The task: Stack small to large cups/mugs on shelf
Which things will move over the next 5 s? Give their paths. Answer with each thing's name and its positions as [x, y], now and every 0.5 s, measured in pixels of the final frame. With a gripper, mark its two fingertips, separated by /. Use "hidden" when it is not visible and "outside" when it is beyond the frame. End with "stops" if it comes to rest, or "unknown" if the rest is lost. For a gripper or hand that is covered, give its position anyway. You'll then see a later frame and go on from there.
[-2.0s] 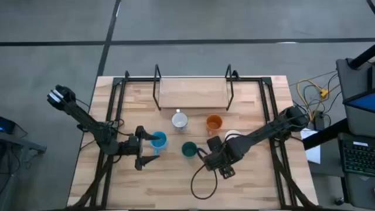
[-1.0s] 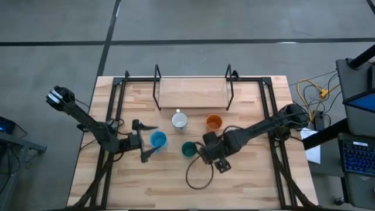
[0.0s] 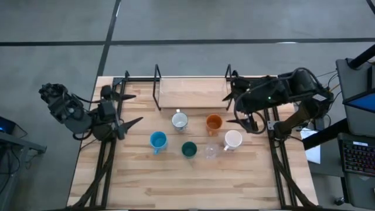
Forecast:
robot's left gripper: [137, 96]/[144, 116] [141, 104]/[147, 122] [147, 112]/[153, 129] [153, 123]/[154, 141] [143, 125]/[143, 144] [140, 132]/[136, 150] [138, 126]/[138, 142] [143, 128]/[142, 145] [155, 132]/[151, 149] [160, 133]/[157, 150] [153, 127]/[151, 145]
robot's right gripper: [228, 123]/[223, 103] [226, 123]/[224, 105] [223, 123]/[221, 105] [228, 119]/[227, 103] [229, 127]/[228, 111] [222, 144]/[222, 129] [206, 150]/[209, 138] [222, 164]/[225, 152] [224, 168]/[223, 155] [216, 166]/[214, 153] [211, 164]/[211, 151]

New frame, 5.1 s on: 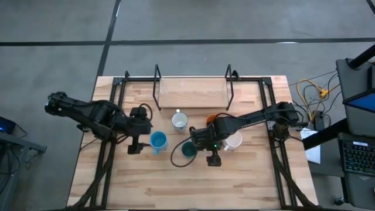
clear glass cup: [212, 151] [212, 151] [212, 151] [212, 151] [212, 151] [212, 151] [208, 148] [207, 132] [210, 107] [215, 85] [217, 80]
robot's left gripper: [152, 127]/[151, 144] [148, 121]/[148, 139] [146, 124]/[146, 141] [146, 124]/[146, 141] [148, 124]/[148, 142] [148, 124]/[148, 141] [148, 124]/[148, 141] [148, 123]/[148, 140] [145, 121]/[146, 138] stops
robot's right gripper: [210, 163]/[210, 151] [207, 164]/[207, 152] [209, 165]/[209, 153] [211, 165]/[211, 153] [212, 161]/[212, 153] [211, 155]/[211, 155] [210, 153]/[210, 153] [215, 137]/[215, 137] [211, 104]/[211, 104] [217, 87]/[217, 87] [218, 79]/[218, 79]

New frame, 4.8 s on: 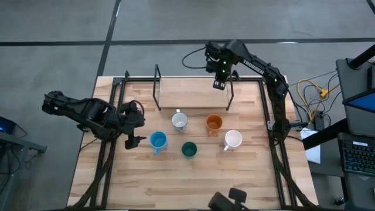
robot's right gripper: [219, 82]/[219, 82] [215, 78]/[215, 78] [217, 77]/[217, 77] [219, 79]/[219, 79] [218, 79]/[218, 79] [217, 79]/[217, 79] [217, 80]/[217, 80] [217, 82]/[217, 82] [215, 83]/[216, 81] [215, 78]/[217, 76] [204, 94]/[205, 92]

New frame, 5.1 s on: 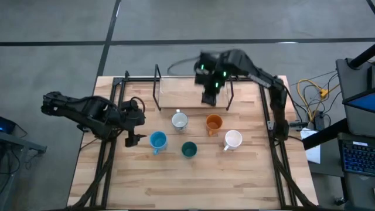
robot's left gripper: [146, 118]/[146, 135] [146, 121]/[147, 138] [150, 126]/[147, 143] [155, 126]/[148, 143] [164, 133]/[164, 134] [195, 121]/[195, 121] [216, 125]/[216, 125] [236, 131]/[235, 132] [254, 128]/[254, 129] [244, 138]/[243, 138] [229, 138]/[228, 138]
robot's right gripper: [202, 106]/[202, 104] [213, 145]/[212, 142] [235, 150]/[236, 147] [225, 159]/[226, 156] [215, 150]/[215, 146] [222, 131]/[220, 126] [217, 135]/[215, 130] [217, 136]/[215, 132] [218, 137]/[215, 132] [225, 139]/[221, 134] [230, 139]/[227, 133]

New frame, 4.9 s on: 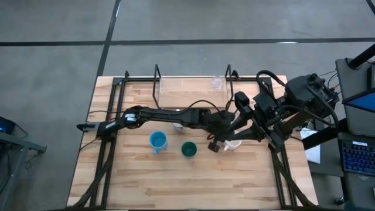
plain white mug: [233, 140] [233, 140] [233, 140] [233, 140] [233, 140] [233, 140] [233, 140] [232, 140] [229, 140] [221, 141] [213, 142]
robot's left gripper: [233, 138]/[232, 139] [227, 137]/[227, 138] [224, 133]/[223, 134] [217, 120]/[217, 121] [210, 116]/[210, 117] [206, 117]/[205, 118] [204, 116]/[204, 117] [204, 116]/[204, 117] [202, 117]/[202, 118] stops
robot's right gripper: [230, 139]/[226, 133] [229, 137]/[226, 132] [226, 126]/[224, 121] [249, 107]/[249, 107] [260, 119]/[260, 119] [271, 143]/[271, 143] [269, 150]/[269, 150] [253, 150]/[253, 150] [244, 147]/[244, 147] [231, 147]/[231, 147] [221, 148]/[221, 148]

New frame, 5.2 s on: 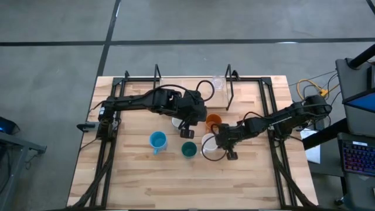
robot's left gripper: [201, 118]/[201, 119] [190, 126]/[189, 128] [197, 126]/[190, 132] [209, 131]/[202, 134] [205, 140]/[200, 142] [203, 143]/[203, 143] [205, 145]/[205, 145] [214, 139]/[214, 139] [210, 129]/[210, 129] [204, 130]/[203, 137] [200, 136]/[202, 143]
robot's right gripper: [218, 148]/[218, 148] [215, 133]/[215, 132] [225, 102]/[225, 102] [222, 112]/[222, 112] [222, 112]/[222, 112] [219, 117]/[219, 116] [221, 115]/[221, 115] [222, 117]/[222, 117] [223, 118]/[223, 118] stops

